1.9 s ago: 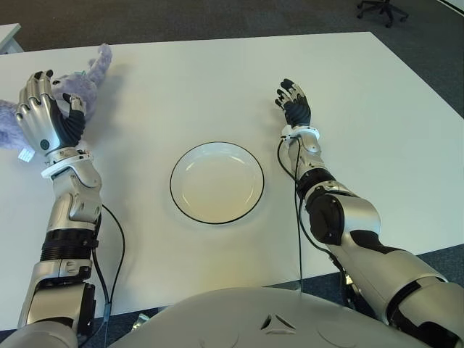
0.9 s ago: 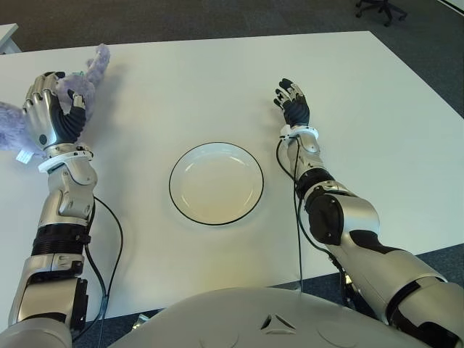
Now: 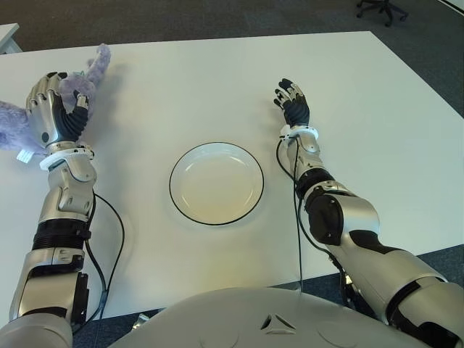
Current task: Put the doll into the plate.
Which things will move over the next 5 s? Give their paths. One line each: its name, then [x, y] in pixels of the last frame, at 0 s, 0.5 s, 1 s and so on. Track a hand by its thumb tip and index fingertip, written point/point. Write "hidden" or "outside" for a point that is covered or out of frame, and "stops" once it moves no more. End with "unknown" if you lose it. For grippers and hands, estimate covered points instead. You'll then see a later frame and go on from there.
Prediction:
left robot hand: [75, 92]/[65, 75] [84, 93]/[69, 73] [89, 91]/[70, 69] [92, 88]/[73, 67] [94, 86]/[77, 65] [91, 86]/[84, 71] [86, 85]/[91, 78] [83, 87]/[93, 83] stops

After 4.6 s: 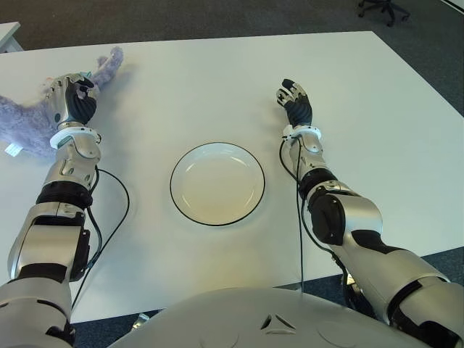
left robot hand: [80, 88]/[93, 86] [80, 87]/[92, 85] [82, 83]/[96, 80] [91, 66]/[105, 66] [104, 62]/[119, 63] [122, 52]/[135, 52] [131, 49]/[144, 53] [128, 61]/[139, 63] [88, 93]/[86, 78] [94, 121]/[62, 92] [91, 128]/[53, 98]
right robot hand: [284, 84]/[286, 80] [283, 83]/[286, 80] [285, 83]/[286, 80] [276, 83]/[277, 80] [276, 83]/[278, 79] [276, 83]/[277, 79] [275, 83]/[276, 79] [274, 83]/[276, 79] [276, 83]/[278, 80] [276, 85]/[278, 81] [274, 86]/[275, 83]

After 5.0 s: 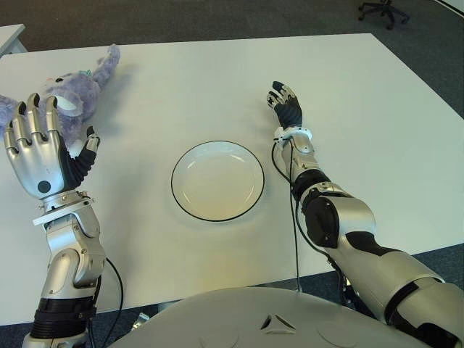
left robot hand: [91, 128]/[53, 98] [91, 124]/[53, 95] [89, 119]/[54, 91] [85, 112]/[54, 84] [82, 106]/[57, 80] [81, 104]/[58, 78] [79, 99]/[57, 73] [77, 97]/[58, 72] [74, 95]/[58, 72] stops

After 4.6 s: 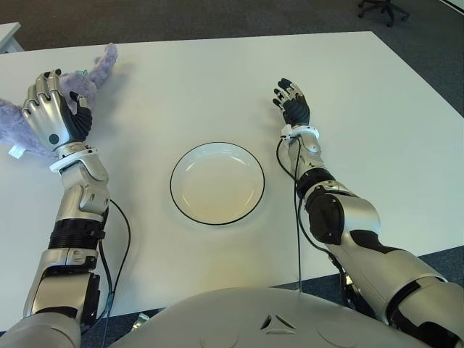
left robot hand: [72, 94]/[59, 71] [72, 93]/[59, 70] [72, 92]/[59, 69] [72, 92]/[60, 70] [76, 94]/[63, 73] [79, 95]/[65, 74] [74, 95]/[64, 76] [70, 96]/[67, 81] [70, 96]/[78, 91] [70, 96]/[81, 94] [70, 96]/[81, 95]

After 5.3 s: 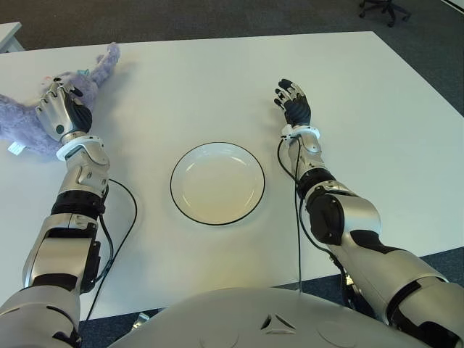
purple plush bunny: [49, 114] [51, 110] [60, 103] [73, 98] [80, 98] [83, 97] [86, 96] [89, 96] [90, 95] [91, 95] [88, 97]
left robot hand: [70, 96]/[81, 94] [75, 93]/[87, 91] [96, 84]/[107, 84] [120, 73]/[130, 72] [130, 70]/[140, 72] [133, 69]/[143, 71] [136, 67]/[146, 70] [145, 60]/[155, 62] [156, 56]/[165, 58] [163, 55]/[172, 57] [168, 54]/[176, 56]

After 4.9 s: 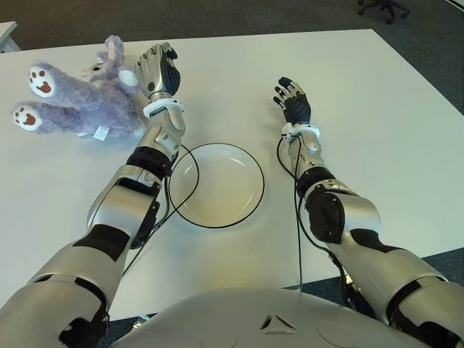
left robot hand: [167, 55]/[176, 57] [168, 51]/[177, 52] [169, 47]/[178, 44] [177, 45]/[182, 38] [179, 51]/[174, 34] [180, 58]/[165, 30] [170, 59]/[149, 29] [157, 58]/[131, 28] [140, 58]/[113, 28] [130, 59]/[104, 31] [120, 60]/[93, 34]

